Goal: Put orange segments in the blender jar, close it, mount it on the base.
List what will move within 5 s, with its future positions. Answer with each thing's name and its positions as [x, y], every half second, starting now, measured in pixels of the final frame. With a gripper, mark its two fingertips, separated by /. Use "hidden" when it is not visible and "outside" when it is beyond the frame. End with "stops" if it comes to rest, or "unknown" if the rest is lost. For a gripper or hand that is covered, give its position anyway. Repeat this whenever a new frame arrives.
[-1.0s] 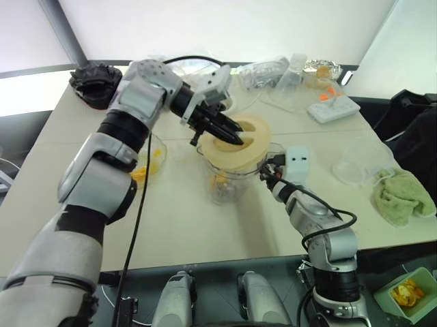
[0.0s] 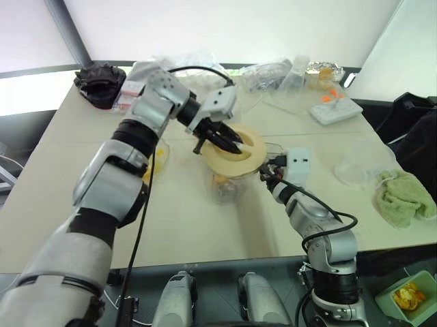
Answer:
cream blender lid: [233, 151] [233, 154] [236, 153] [238, 155] [233, 155] [237, 153] [245, 144] [287, 36] [238, 2] [208, 14] [211, 31]
clear blender jar with orange segments: [233, 170] [233, 170] [235, 171] [237, 174] [232, 173] [234, 172] [243, 163] [277, 79] [236, 46] [211, 60] [213, 71]
left gripper: [242, 153]/[243, 143] [243, 155]/[243, 145] [247, 153]/[245, 143] [249, 153]/[245, 144] [249, 158]/[240, 136] [241, 116]/[226, 108] [193, 127]/[178, 122] [201, 172]/[186, 159] [202, 168]/[184, 154] [198, 168]/[178, 157] [201, 172]/[182, 159]
right gripper: [260, 166]/[268, 160] [261, 167]/[268, 162] [263, 168]/[270, 163] [265, 168]/[272, 163] [260, 168]/[268, 163] [264, 168]/[271, 163] [274, 161]/[282, 155] [315, 72]/[323, 67] [272, 33]/[281, 29] [241, 46]/[251, 42] [240, 60]/[250, 56]

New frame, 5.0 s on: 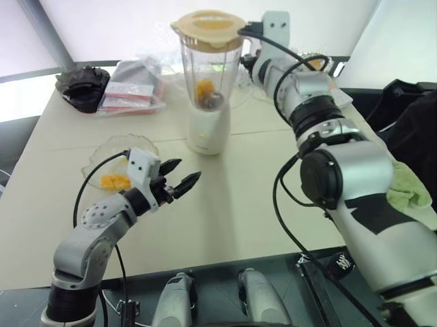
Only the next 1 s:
right gripper: [240, 60]/[250, 56] [240, 63]/[252, 59] [241, 84]/[263, 73]

